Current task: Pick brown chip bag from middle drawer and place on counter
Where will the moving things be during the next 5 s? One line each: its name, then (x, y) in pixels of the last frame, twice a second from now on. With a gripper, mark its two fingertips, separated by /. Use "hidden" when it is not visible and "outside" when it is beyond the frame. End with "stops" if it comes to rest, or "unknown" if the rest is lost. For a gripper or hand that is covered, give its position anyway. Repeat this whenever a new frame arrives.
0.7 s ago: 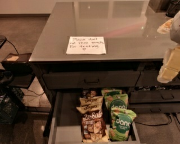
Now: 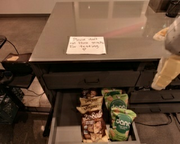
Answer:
robot gripper: (155, 88)/(154, 38) (139, 100)/(139, 54) (123, 112)/(125, 71) (118, 118)/(120, 79) (117, 123)/(119, 85) (111, 131)/(113, 95) (106, 133)/(109, 99) (102, 133)/(105, 99) (97, 132)/(102, 100) (95, 130)/(99, 99) (94, 128)/(98, 98)

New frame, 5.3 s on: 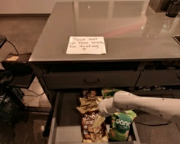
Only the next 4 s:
brown chip bag: (93, 123) (93, 124) (93, 124) (92, 124) (91, 125) (90, 120) (90, 115) (90, 111) (91, 107)
robot gripper: (93, 127)/(97, 98) (93, 125)/(96, 100) (92, 122)/(96, 102) (92, 119)/(94, 106) (92, 115)/(92, 111) (92, 113)/(92, 109) (92, 109)/(92, 106) (93, 105)/(93, 102) (93, 102)/(94, 98)

